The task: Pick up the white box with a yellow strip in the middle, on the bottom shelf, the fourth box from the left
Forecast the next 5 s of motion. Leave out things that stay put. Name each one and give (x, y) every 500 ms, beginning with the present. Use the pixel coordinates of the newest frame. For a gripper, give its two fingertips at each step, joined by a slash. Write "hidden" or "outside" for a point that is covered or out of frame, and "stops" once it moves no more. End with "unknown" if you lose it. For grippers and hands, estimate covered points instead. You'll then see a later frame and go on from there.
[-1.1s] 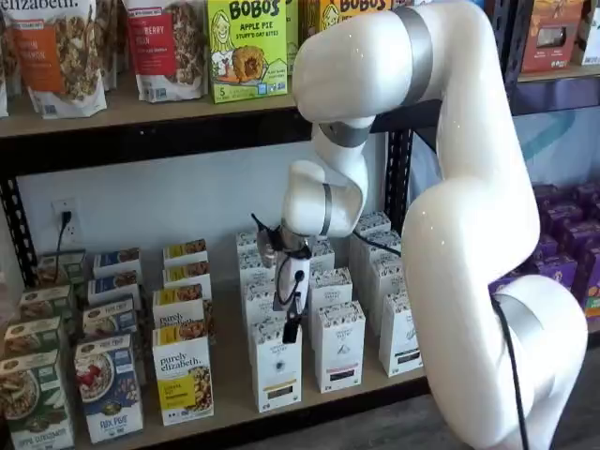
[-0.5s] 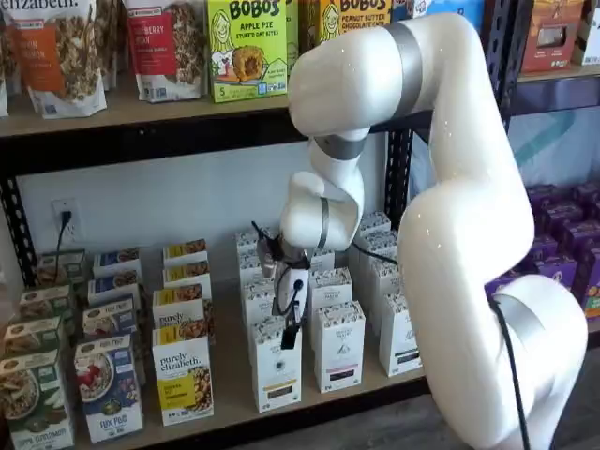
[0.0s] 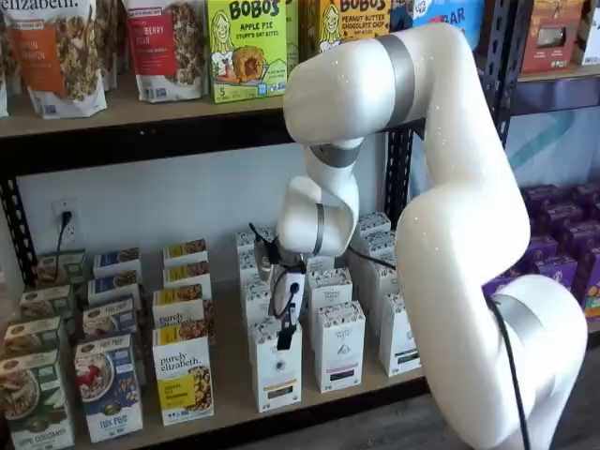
gripper: (284, 345)/(275, 315) (281, 343)/(273, 313) (282, 341)/(274, 312) (287, 341)/(278, 312) (285, 345)/(277, 316) (285, 349)/(276, 320) (285, 355)/(277, 326) (284, 357)/(276, 331) (283, 354)/(277, 331) stops

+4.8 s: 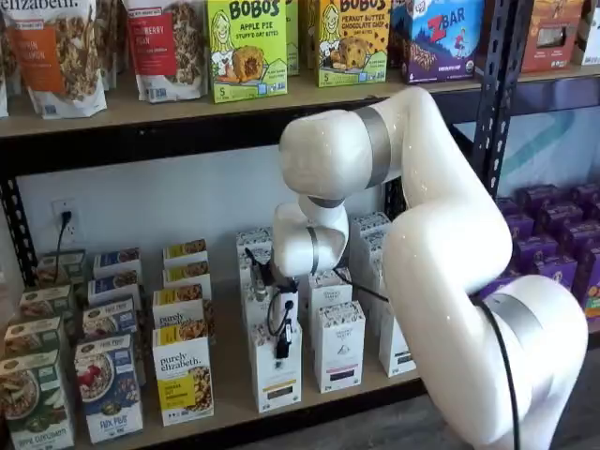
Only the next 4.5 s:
white box with yellow strip: (277, 364) (278, 366) (281, 370) (287, 374) (289, 370) (294, 368) (299, 365) (305, 360) (310, 344) (313, 335)
gripper: (282, 351)/(277, 335) (283, 351)/(279, 336) (287, 355)/(283, 339) (294, 358)/(289, 342) (297, 355)/(291, 338) (299, 355)/(293, 337) (303, 349)/(297, 332) (314, 341)/(307, 323) (319, 325)/(312, 307) (325, 309)/(318, 291)

